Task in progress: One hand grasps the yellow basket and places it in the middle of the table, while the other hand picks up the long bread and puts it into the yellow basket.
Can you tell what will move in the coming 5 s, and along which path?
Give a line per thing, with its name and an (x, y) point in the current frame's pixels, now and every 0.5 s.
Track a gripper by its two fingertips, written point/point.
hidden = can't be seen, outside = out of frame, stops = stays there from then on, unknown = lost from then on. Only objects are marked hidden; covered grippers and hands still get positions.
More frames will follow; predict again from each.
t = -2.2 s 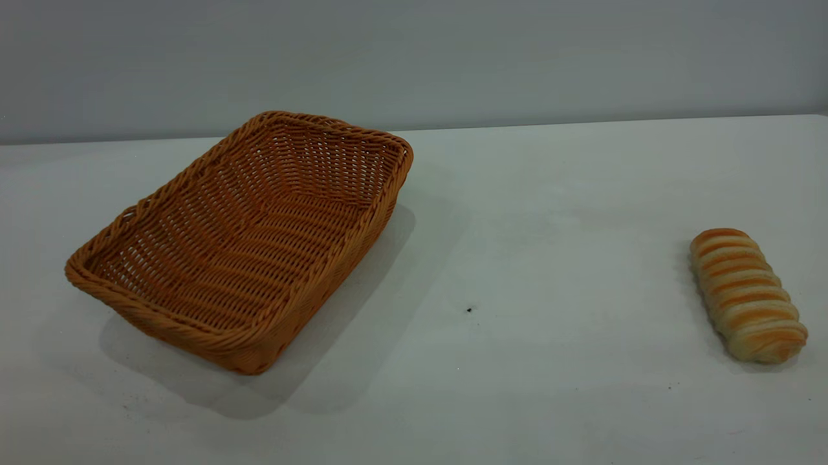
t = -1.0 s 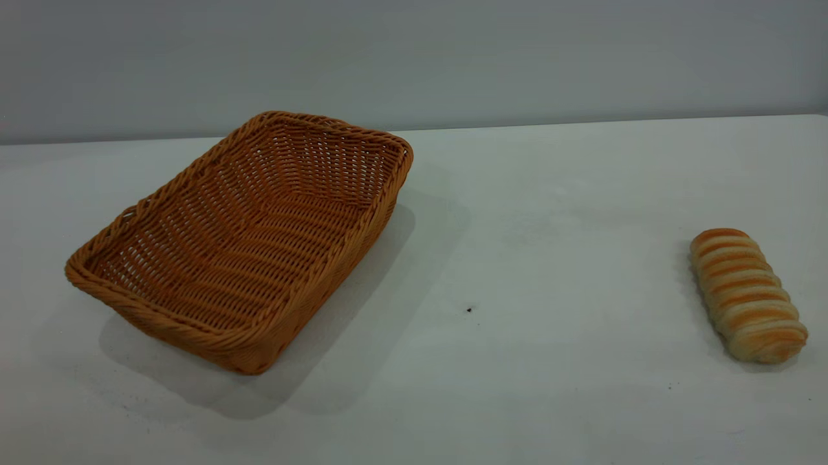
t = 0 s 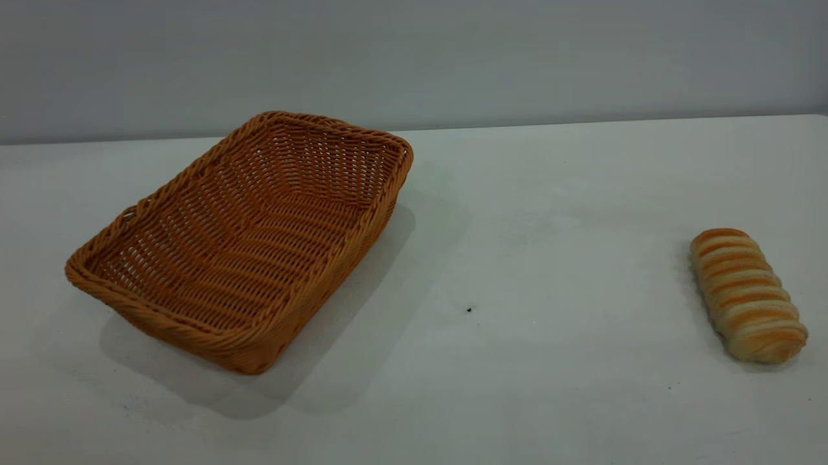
woven wicker basket: (246, 240) (246, 240) (246, 240) (246, 240) (246, 240) (250, 239) (277, 232) (327, 230) (420, 228) (424, 281) (418, 318)
robot's left gripper: outside outside outside outside/(20, 283) (58, 306)/(118, 266) (110, 315)/(162, 277) (155, 303)/(175, 286) (178, 270)/(190, 261) (249, 228)/(260, 220) (254, 281)/(266, 275) (245, 294)/(260, 287)

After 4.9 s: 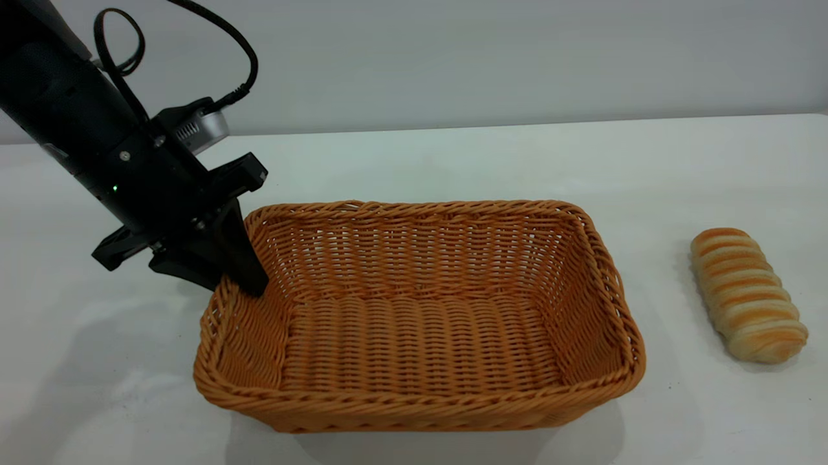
long ridged bread: (748, 296) (748, 296) (748, 296) (748, 296) (748, 296) (751, 296) (757, 299) (754, 300) (761, 285) (768, 241) (648, 198)
robot's left gripper: (248, 294)/(259, 288) (225, 295)/(281, 269) (213, 174)/(260, 155) (183, 65)/(231, 44) (172, 36)/(220, 13) (163, 8)/outside outside outside outside outside outside
robot's right gripper: outside outside outside (785, 212)/outside (720, 250)/(788, 242) (695, 282)/(755, 273) (718, 295)/(776, 286) (751, 291)/(754, 291) (762, 277)/(764, 277) (773, 225)/(775, 225) (699, 122)/(701, 122)

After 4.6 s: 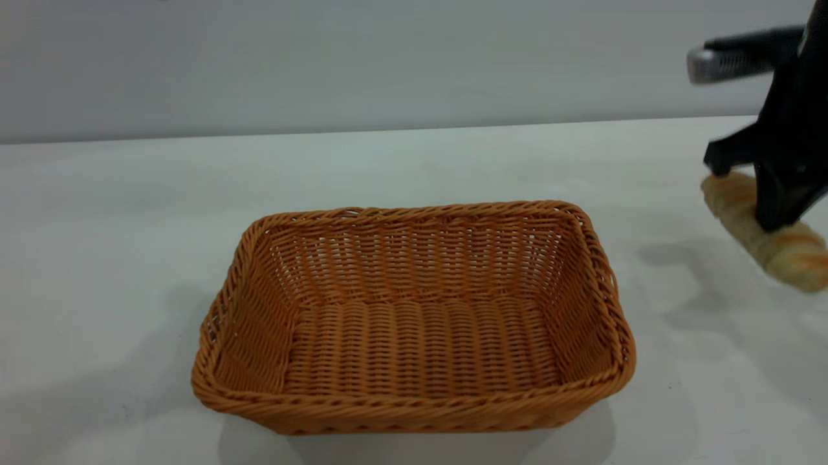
long ridged bread: (768, 232) (631, 194) (529, 205) (480, 290) (431, 375) stops
robot's right gripper: (773, 214)/(775, 213) (677, 122)/(679, 122) (494, 200)/(495, 199) (473, 279)/(494, 261) (458, 257)/(499, 221) (545, 148)/(580, 123) outside outside outside outside outside

